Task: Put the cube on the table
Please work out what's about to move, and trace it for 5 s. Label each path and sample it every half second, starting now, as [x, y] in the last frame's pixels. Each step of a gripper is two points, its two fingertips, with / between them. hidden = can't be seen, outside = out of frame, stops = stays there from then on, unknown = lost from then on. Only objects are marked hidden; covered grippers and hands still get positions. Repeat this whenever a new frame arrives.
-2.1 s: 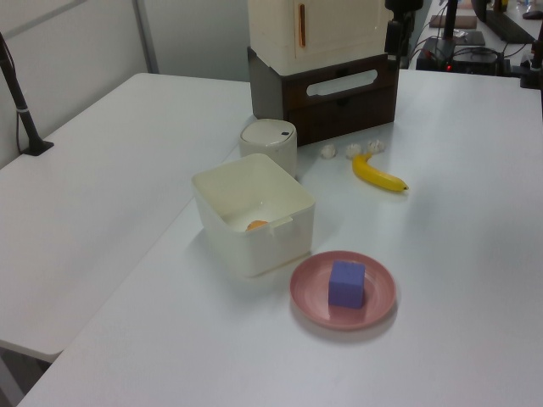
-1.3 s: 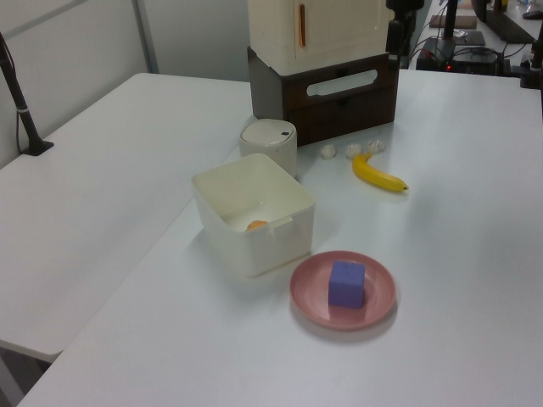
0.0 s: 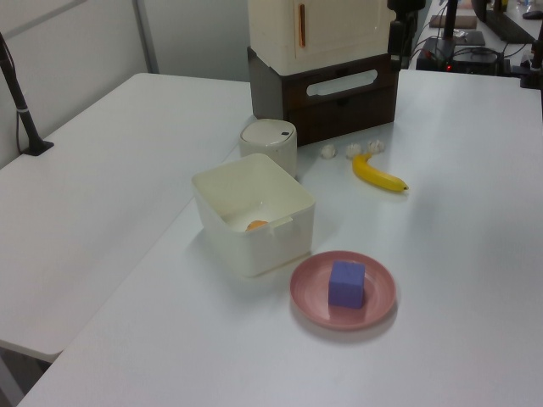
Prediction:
purple cube: [346, 284] [346, 284] [346, 284] [346, 284] [346, 284] [346, 284] [345, 284] [340, 275] [336, 257] [335, 247] [335, 247]
pink plate: [343, 290] [343, 290] [343, 290] [343, 290] [343, 290] [343, 290] [341, 290] [337, 282] [334, 265] [333, 254] [333, 254]
cream plastic tub: [254, 215] [254, 215] [254, 215] [254, 215] [254, 215] [254, 215] [254, 215] [252, 213] [248, 208] [244, 203] [244, 203]
small orange item: [258, 229] [258, 229] [258, 229] [258, 229] [258, 229] [258, 229] [258, 229] [257, 228] [256, 221] [255, 216] [255, 216]
gripper: [407, 58]/[397, 72] [408, 58]/[398, 72] [408, 63]/[399, 77] [391, 111]/[390, 129] [376, 188]/[377, 212] [360, 247]/[355, 278] [355, 266]/[348, 299] [351, 270]/[345, 294] [340, 253]/[338, 260] [339, 259]/[339, 259] [330, 246]/[330, 246]

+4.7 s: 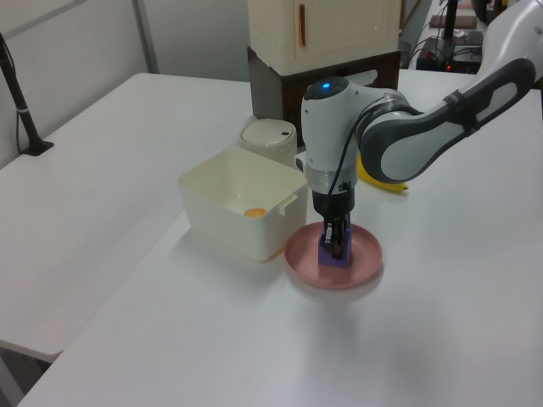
purple cube: [335, 247] [335, 247] [335, 247] [335, 247] [335, 246] [335, 247] [335, 252] [342, 263] [351, 280] [352, 271] [350, 227]
pink plate: [333, 254] [333, 254] [333, 254] [333, 254] [333, 254] [333, 254] [334, 256] [341, 268] [350, 284] stops
gripper: [338, 258]/[338, 258] [331, 226]/[331, 226] [339, 202]/[333, 216] [346, 211]/[337, 237] [344, 228]/[335, 255] [343, 231]/[335, 259] [342, 244]/[338, 261] [349, 257]/[346, 275] [358, 276]/[358, 297] [360, 279]/[360, 300] [356, 211]/[352, 227]

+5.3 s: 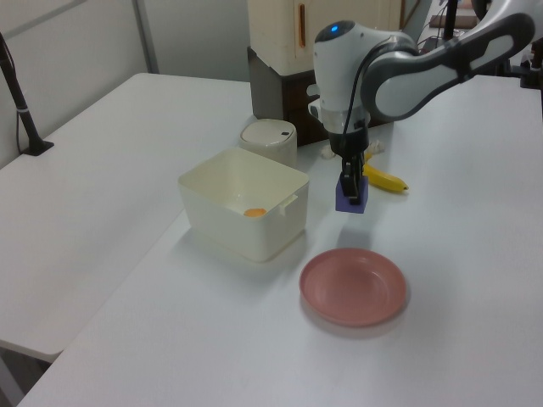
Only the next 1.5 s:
purple cube: [352, 193] [361, 198] stops
gripper: [361, 189]/[357, 204] [365, 177]/[358, 198] [378, 119]/[368, 141] [393, 87]/[381, 106]

